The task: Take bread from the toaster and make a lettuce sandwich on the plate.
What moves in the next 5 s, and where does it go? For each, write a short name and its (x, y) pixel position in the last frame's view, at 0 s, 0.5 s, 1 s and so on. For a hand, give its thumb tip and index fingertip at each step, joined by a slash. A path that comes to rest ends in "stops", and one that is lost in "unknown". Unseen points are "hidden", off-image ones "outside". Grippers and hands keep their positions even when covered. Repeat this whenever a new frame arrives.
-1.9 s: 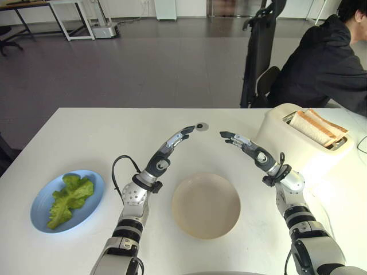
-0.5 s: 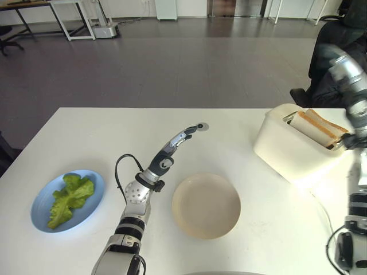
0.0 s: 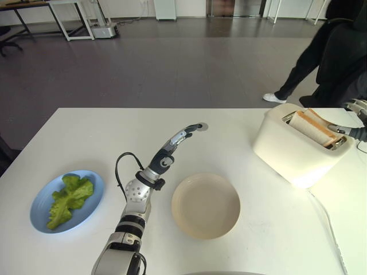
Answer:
white bread slice: (323, 129) (322, 128) (293, 121) (264, 115) (236, 151) (207, 187) (196, 202) stops
green lettuce leaf: (70, 199) (70, 199) (70, 199) (70, 199) (70, 199) (70, 199) (69, 196) (71, 190) (147, 190) (205, 202) (203, 211)
beige plate: (206, 206) (206, 206) (206, 206) (206, 206) (201, 204) (197, 202) stops
left robot hand: (171, 162)/(192, 135) (171, 162)/(192, 135) (151, 156)/(167, 125) (130, 149)/(142, 116) (108, 169)/(111, 144) (85, 189)/(79, 172) (74, 196)/(70, 182) (74, 193)/(74, 178) (146, 190)/(153, 172) (201, 203)/(209, 186) (199, 210)/(207, 181)
right robot hand: (329, 127)/(345, 106) (326, 127)/(325, 119) (305, 123)/(299, 108) (284, 118)/(274, 97) (259, 161)/(240, 134) (234, 204)/(207, 170) (225, 221)/(195, 184) (225, 218)/(196, 182) (232, 201)/(208, 163) (236, 191)/(214, 152) (236, 191)/(214, 153)

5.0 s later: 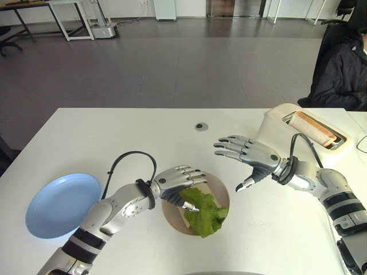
white bread slice: (311, 133) (311, 133) (311, 133) (311, 133) (311, 133) (311, 132) (311, 130) (311, 129) (298, 108) (208, 188) (205, 203)
left robot hand: (199, 210)/(207, 181) (185, 202)/(192, 187) (196, 207)/(203, 179) (194, 202)/(201, 177) (193, 196)/(199, 175) (182, 186)/(190, 160) (171, 177)/(181, 146) (159, 167)/(172, 132) (149, 164)/(161, 121) (158, 253)/(196, 173) (177, 250)/(201, 198)
right robot hand: (236, 191)/(214, 153) (239, 190)/(217, 151) (238, 190)/(217, 151) (258, 167)/(245, 124) (278, 145)/(273, 96) (292, 141)/(290, 103) (305, 137)/(307, 110) (319, 132)/(323, 117) (315, 100)/(319, 82) (213, 170)/(204, 159) (205, 184)/(193, 177)

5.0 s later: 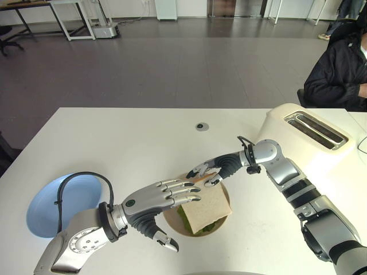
white bread slice: (196, 202) (196, 201) (196, 199) (200, 188) (206, 175) (206, 166) (206, 157) (204, 148) (203, 144) stops
white bread slice: (205, 203) (202, 201) (199, 199) (202, 188) (207, 174) (208, 166) (208, 156) (206, 146) (205, 142) stops
green lettuce leaf: (198, 209) (197, 207) (196, 206) (200, 195) (205, 181) (206, 172) (206, 163) (204, 153) (204, 150) stops
beige plate: (196, 204) (196, 203) (195, 201) (200, 190) (206, 177) (206, 168) (206, 159) (203, 150) (202, 146) stops
left robot hand: (177, 250)/(201, 198) (179, 246)/(200, 200) (181, 242)/(200, 201) (190, 225)/(205, 191) (194, 205)/(204, 181) (185, 195)/(190, 181) (182, 184)/(186, 173) (187, 172)/(196, 153) (157, 161)/(179, 134) (151, 161)/(174, 132) (153, 161)/(176, 131)
right robot hand: (205, 184)/(193, 177) (203, 184)/(192, 175) (200, 184)/(191, 174) (232, 191)/(213, 173) (258, 197)/(234, 176) (243, 195)/(230, 183) (235, 185)/(228, 175) (237, 160)/(227, 144) (254, 147)/(231, 129) (262, 145)/(232, 126) (263, 145)/(232, 126)

